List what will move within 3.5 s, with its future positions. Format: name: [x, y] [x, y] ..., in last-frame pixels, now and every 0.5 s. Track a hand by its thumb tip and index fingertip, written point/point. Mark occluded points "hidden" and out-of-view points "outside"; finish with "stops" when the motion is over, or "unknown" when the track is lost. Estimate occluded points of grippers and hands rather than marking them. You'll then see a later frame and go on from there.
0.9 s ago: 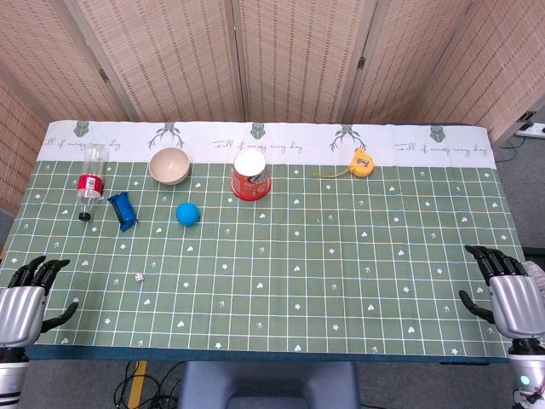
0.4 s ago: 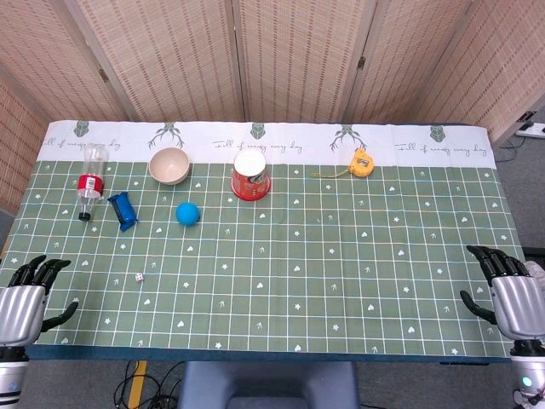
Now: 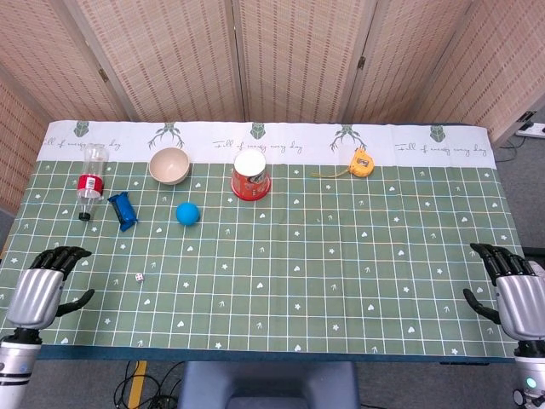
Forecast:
small white die: [139, 277] [139, 277] [139, 277] [139, 277] [139, 277] [139, 276] [147, 272] [169, 251]
left robot hand: [93, 291]/[91, 253] [141, 280]/[146, 255] [151, 285]/[154, 264] [145, 283]/[147, 268] [142, 281]/[142, 271] [141, 280]/[141, 272] [148, 276]/[148, 268] [169, 256]/[171, 241]

